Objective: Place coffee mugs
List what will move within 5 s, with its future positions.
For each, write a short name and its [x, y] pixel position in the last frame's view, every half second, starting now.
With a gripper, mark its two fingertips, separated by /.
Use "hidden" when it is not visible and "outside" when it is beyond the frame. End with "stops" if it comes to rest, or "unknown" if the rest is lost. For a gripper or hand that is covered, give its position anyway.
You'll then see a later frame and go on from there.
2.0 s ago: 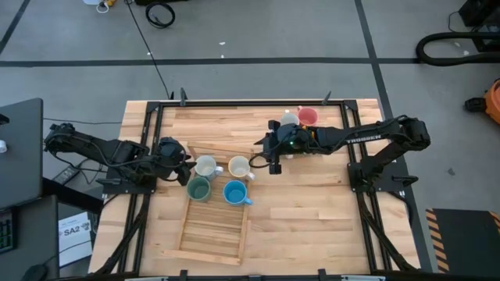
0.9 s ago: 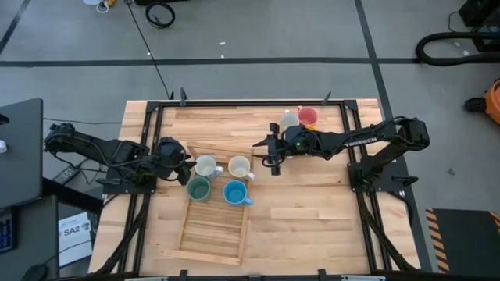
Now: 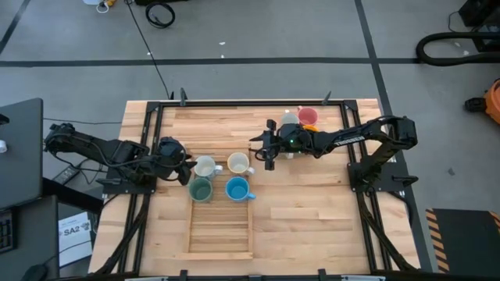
robot's right gripper: [249, 149]/[249, 140] [258, 142]/[259, 133] [278, 137]/[280, 128] [283, 127]/[288, 120] [312, 123]/[319, 118] [316, 123]/[323, 120] [313, 132]/[320, 129] [312, 138]/[318, 135] [313, 138]/[317, 136] [315, 137]/[316, 137] [318, 131]/[319, 130]

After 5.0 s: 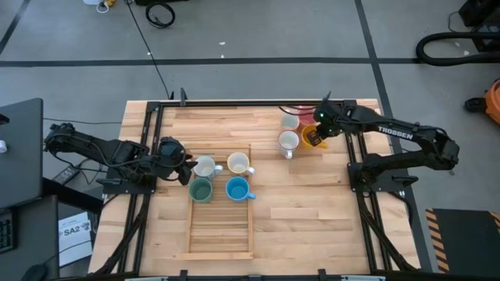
orange-yellow mug: [311, 138] [302, 136] [291, 147] [269, 172] [250, 192] [244, 202] [242, 209] [241, 213] stops
white patterned mug: [288, 144] [278, 145] stops
robot's right gripper: [318, 131]/[319, 130] [307, 129]/[308, 128] [295, 139]/[295, 139] [272, 161]/[273, 160] [250, 183]/[250, 182] [242, 195]/[242, 193] [240, 201]/[240, 199] [241, 204]/[241, 202] stops

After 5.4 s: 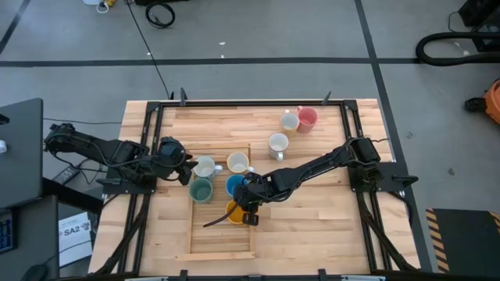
robot's right gripper: [240, 207]/[241, 200] [240, 207]/[241, 200] [238, 208]/[239, 201] [239, 205]/[239, 198] [243, 186]/[243, 179] [255, 147]/[258, 140] [275, 125]/[279, 120] [285, 130]/[290, 126] [282, 135]/[288, 131] [285, 140]/[290, 137] [282, 139]/[287, 136]

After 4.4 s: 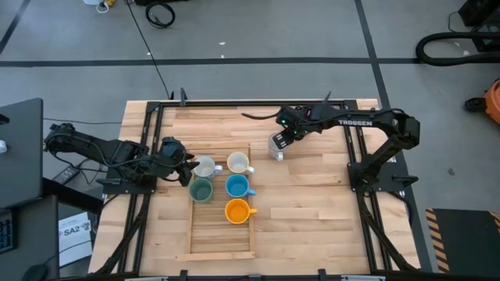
white patterned mug: [278, 145] [278, 145] [278, 145] [278, 145] [278, 147] [277, 148] [275, 150] [273, 147] [267, 133] [255, 120] [250, 116]
robot's left gripper: [195, 156]/[200, 163] [195, 156]/[200, 163] [195, 156]/[200, 163] [195, 156]/[200, 163] [195, 156]/[200, 163] [195, 156]/[200, 163] [195, 156]/[200, 163] [205, 154]/[208, 162] [223, 155]/[225, 166] [237, 149]/[241, 160] [242, 132]/[247, 142]
robot's right gripper: [285, 139]/[290, 136] [282, 139]/[287, 136] [282, 139]/[287, 137] [282, 140]/[287, 137] [280, 144]/[285, 142] [282, 143]/[283, 143] [281, 146]/[282, 146] [277, 146]/[279, 145] [274, 130]/[275, 130] [260, 118]/[262, 118] [259, 116]/[260, 117]

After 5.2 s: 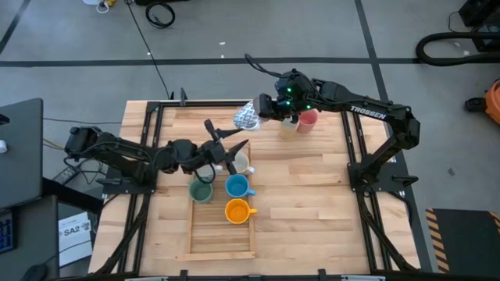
white patterned mug: [249, 116] [246, 110] [243, 107] [243, 106] [244, 106] [244, 107] [244, 108] [243, 112] [243, 116] stops
robot's left gripper: [243, 129]/[248, 140] [245, 123]/[250, 134] [244, 115]/[249, 126] [244, 112]/[248, 120] [246, 116]/[248, 120] [246, 116]/[248, 120] [247, 118]/[248, 122] [248, 122]/[249, 125] [249, 125]/[250, 128] [250, 130]/[250, 132] [250, 132]/[251, 134]
robot's right gripper: [259, 116]/[260, 117] [255, 111]/[257, 112] [253, 108]/[254, 109] [253, 108]/[254, 109] [253, 108]/[254, 109] [252, 107]/[254, 108] [252, 109]/[255, 109] [250, 112]/[255, 111] [250, 116]/[254, 115] [254, 113]/[257, 112] [265, 114]/[267, 112]

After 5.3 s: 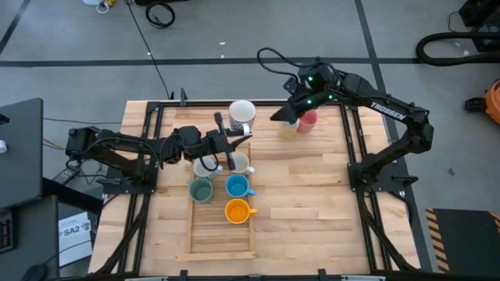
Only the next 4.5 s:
white patterned mug: [242, 118] [230, 152] [217, 185] [206, 196] [196, 200] stops
robot's left gripper: [251, 134]/[251, 135] [247, 163]/[247, 164] [215, 205]/[214, 206] [194, 237]/[193, 239] [184, 222]/[183, 224] [182, 223]/[181, 224] [181, 221]/[180, 223] [182, 220]/[181, 221] stops
robot's right gripper: [270, 120]/[273, 117] [281, 126]/[284, 122] [273, 140]/[275, 134] [271, 148]/[272, 142] [270, 148]/[271, 142] [268, 147]/[270, 141] [250, 160]/[248, 151] [229, 183]/[226, 173] [208, 196]/[203, 187] [207, 204]/[201, 196]

